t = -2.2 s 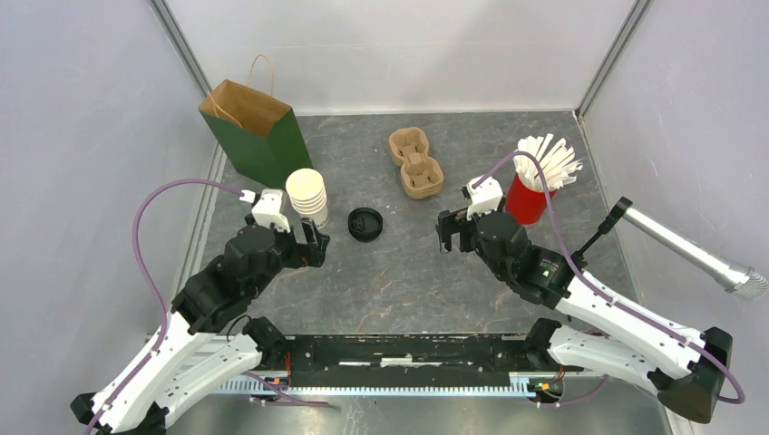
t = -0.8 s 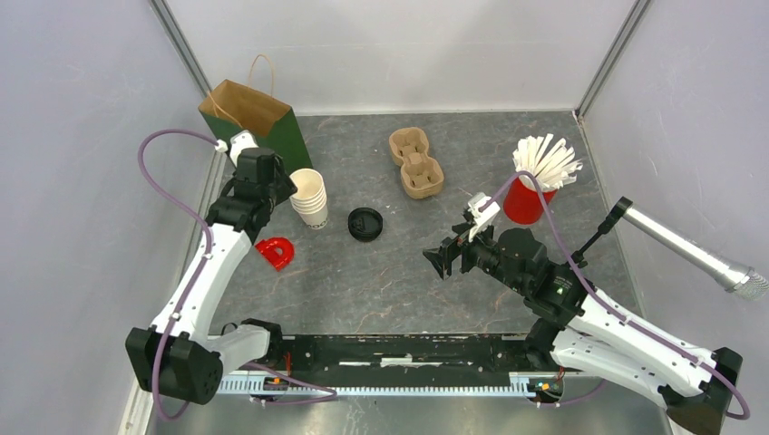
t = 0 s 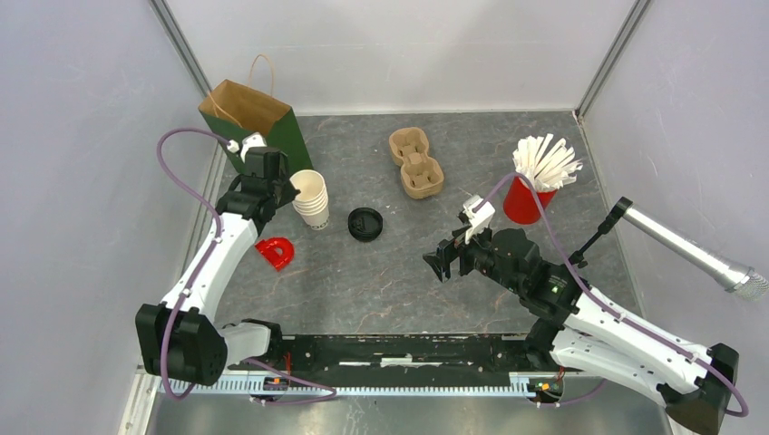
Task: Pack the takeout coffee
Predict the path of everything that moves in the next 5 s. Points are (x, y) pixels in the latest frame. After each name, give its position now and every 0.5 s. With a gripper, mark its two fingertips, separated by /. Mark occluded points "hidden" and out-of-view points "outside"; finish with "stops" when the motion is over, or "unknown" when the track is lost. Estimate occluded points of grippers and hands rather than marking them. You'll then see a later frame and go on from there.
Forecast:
white paper cup: (310, 193) (311, 180) (310, 157) (349, 217) (380, 270) (397, 278) stops
robot's left gripper: (288, 190)/(288, 190) (290, 175)/(290, 175) (287, 155)/(287, 155) (328, 205)/(328, 205) (366, 255)/(366, 255) (383, 261)/(385, 261) (341, 225)/(373, 232) (304, 244)/(336, 251) (281, 241)/(315, 245) stops
robot's right gripper: (424, 255)/(451, 233) (423, 255)/(451, 234) (427, 253)/(455, 231) (440, 249)/(469, 225) (442, 245)/(473, 225) (432, 249)/(461, 233) (417, 242)/(444, 230) (396, 221)/(408, 216) (379, 211)/(386, 209) stops

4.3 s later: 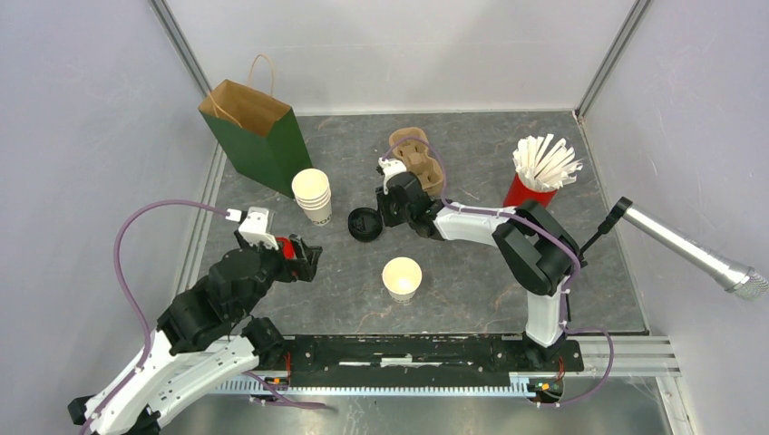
robot's left gripper: (285, 242)/(319, 246) (285, 242)/(319, 246) (285, 242)/(319, 246) (285, 242)/(320, 246) (285, 242)/(320, 246) (285, 242)/(320, 246) (286, 242)/(320, 246) (319, 251)/(338, 242) (331, 236)/(347, 220) (344, 228)/(355, 214) (351, 227)/(359, 217)

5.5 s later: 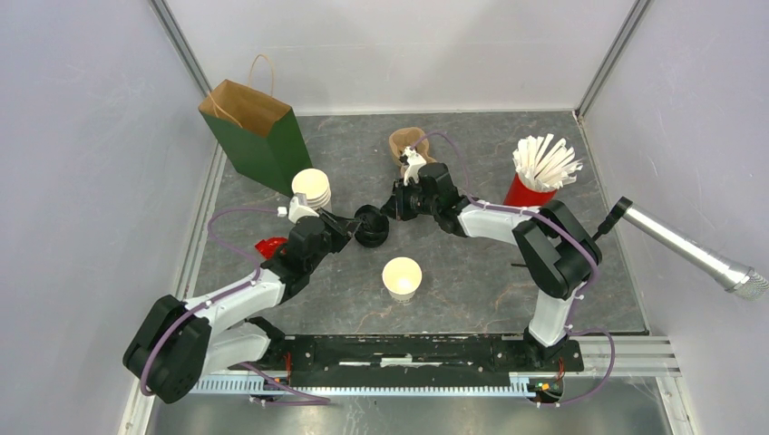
black plastic lid: (373, 221) (389, 217) (400, 210) (401, 209) (401, 209) (401, 209) (401, 214) (409, 206) (406, 219) (401, 240) (400, 246)
robot's left gripper: (356, 223)/(358, 220) (352, 220)/(354, 218) (347, 222)/(356, 218) (319, 232)/(349, 229) (301, 239)/(332, 237) (299, 241)/(331, 239) (295, 240)/(327, 238) (301, 241)/(332, 244) (338, 227)/(353, 245) (381, 248)/(381, 270) (396, 260)/(393, 272)
robot's right gripper: (382, 210)/(384, 209) (391, 196)/(409, 189) (413, 204)/(430, 194) (415, 202)/(429, 198) (424, 207)/(433, 207) (418, 209)/(426, 210) (418, 210)/(419, 210) (427, 201)/(427, 201) (423, 207)/(423, 207) (415, 231)/(415, 231) (412, 233)/(412, 233)

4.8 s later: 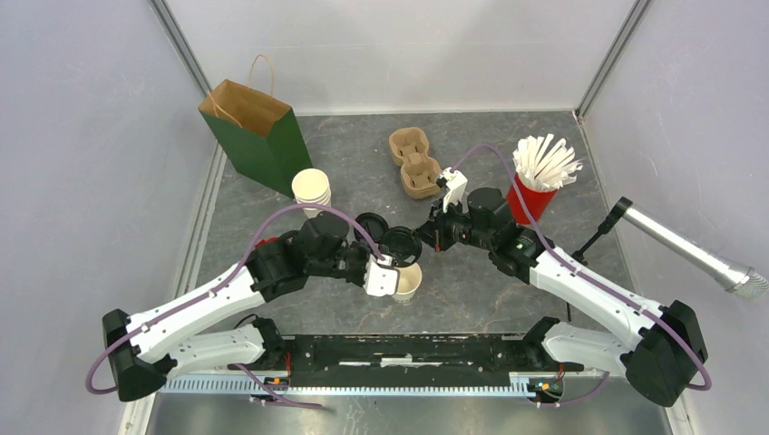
black plastic lid: (400, 246) (400, 246) (393, 236) (385, 227) (392, 238) (397, 244) (399, 245) (402, 242) (406, 235) (406, 241) (405, 258)
robot's left gripper: (394, 257)/(392, 271) (394, 264)/(392, 269) (394, 258)/(394, 258) (387, 236)/(387, 236) (384, 237)/(384, 237) (397, 249)/(397, 249) (397, 249)/(397, 249) (396, 248)/(396, 248) (368, 232)/(388, 242) (335, 236)/(363, 239) (322, 245)/(346, 237)
robot's right gripper: (413, 233)/(413, 233) (412, 233)/(412, 233) (408, 232)/(424, 221) (423, 239)/(445, 205) (405, 265)/(421, 222) (392, 269)/(408, 227) (391, 266)/(408, 225) (392, 264)/(408, 226) (398, 255)/(415, 221) (409, 258)/(427, 229) (408, 272)/(424, 244)

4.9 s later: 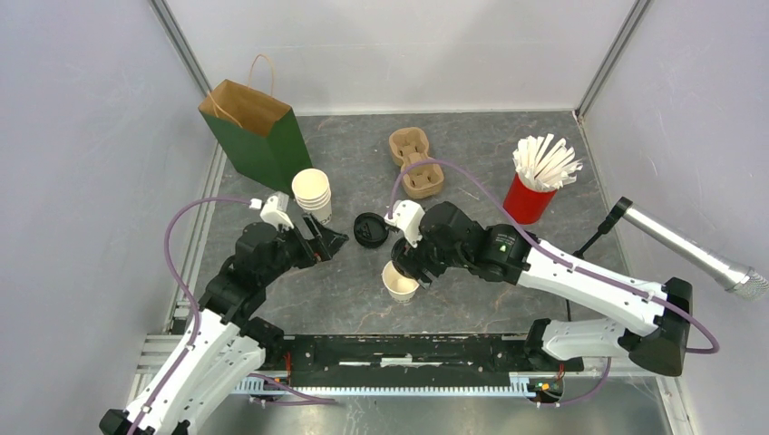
black plastic lid: (406, 257) (400, 264) (399, 268) (399, 271) stops
robot's left gripper: (322, 243)/(346, 236) (316, 247)/(339, 243) (317, 249)/(340, 245) (317, 249)/(340, 246) (318, 249)/(341, 246) (331, 253)/(353, 253) (354, 258)/(371, 258) (365, 259)/(380, 259) (376, 265)/(390, 267) (377, 265)/(388, 266) (382, 262)/(393, 264)
robot's right gripper: (408, 271)/(424, 244) (399, 278)/(415, 251) (397, 283)/(413, 257) (397, 287)/(413, 259) (395, 288)/(413, 257) (396, 281)/(413, 252) (415, 270)/(417, 268) (399, 268)/(400, 266) (400, 271)/(400, 270) stops

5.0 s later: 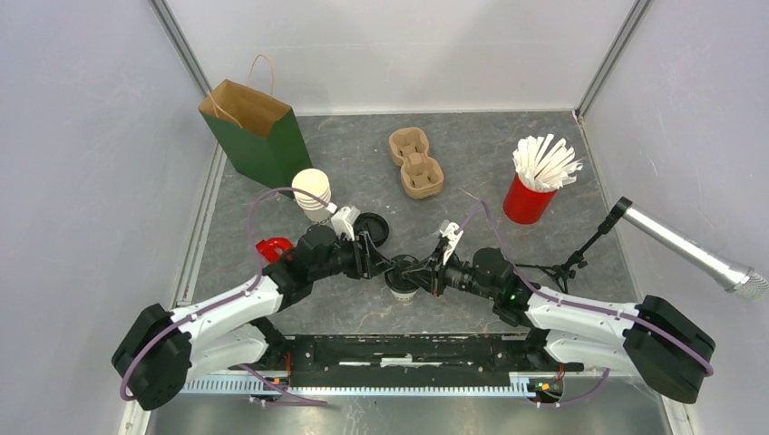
robot's left gripper: (381, 263)/(393, 264) (380, 276)/(394, 277) (382, 274)/(394, 276) (385, 274)/(396, 276) (386, 273)/(397, 276) (386, 273)/(397, 275) (386, 270)/(396, 272) (388, 268)/(398, 270) (382, 256)/(402, 261) (327, 241)/(355, 250) (308, 252)/(337, 261)
robot's right gripper: (402, 274)/(403, 273) (401, 274)/(402, 272) (399, 270)/(402, 266) (410, 247)/(419, 237) (405, 256)/(412, 245) (409, 257)/(413, 250) (411, 259)/(416, 254) (417, 261)/(423, 255) (414, 260)/(434, 237) (399, 277)/(419, 249) (391, 280)/(411, 251)

